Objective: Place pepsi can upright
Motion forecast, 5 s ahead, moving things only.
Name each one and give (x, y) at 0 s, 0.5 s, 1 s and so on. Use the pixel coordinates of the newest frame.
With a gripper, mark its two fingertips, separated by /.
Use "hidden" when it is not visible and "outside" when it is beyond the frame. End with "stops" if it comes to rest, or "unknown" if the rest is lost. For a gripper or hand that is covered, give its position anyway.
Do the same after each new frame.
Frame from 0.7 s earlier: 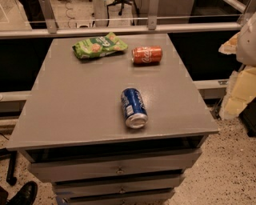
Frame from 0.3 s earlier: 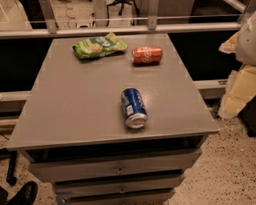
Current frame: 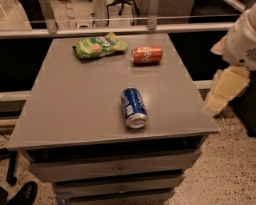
blue pepsi can: (134, 108) (134, 108) (134, 108) (134, 108) (134, 108) (134, 108) (134, 108) (134, 107) (136, 104) (133, 90) (131, 79)
robot gripper: (206, 112)/(212, 51) (164, 110)/(182, 55) (132, 109)/(161, 60) (114, 108)/(152, 68) (113, 110)/(158, 79) (112, 111)/(164, 90) (112, 112)/(161, 96) (114, 110)/(153, 97) (122, 104)/(146, 93) (119, 89)/(141, 78) (117, 75)/(136, 65)

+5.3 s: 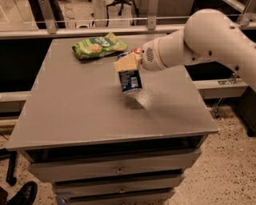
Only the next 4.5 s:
blue pepsi can: (129, 73) (130, 74) (131, 76) (131, 79) (128, 81) (126, 84) (125, 86) (126, 87) (128, 88) (130, 88)
robot gripper: (115, 67)/(133, 56) (116, 69)/(133, 57) (116, 74)/(133, 58) (117, 80)/(133, 60) (115, 84)/(132, 62) (112, 84)/(130, 65) (111, 86)/(130, 68) (111, 89)/(132, 68) (108, 97)/(136, 68) (108, 103)/(144, 66)

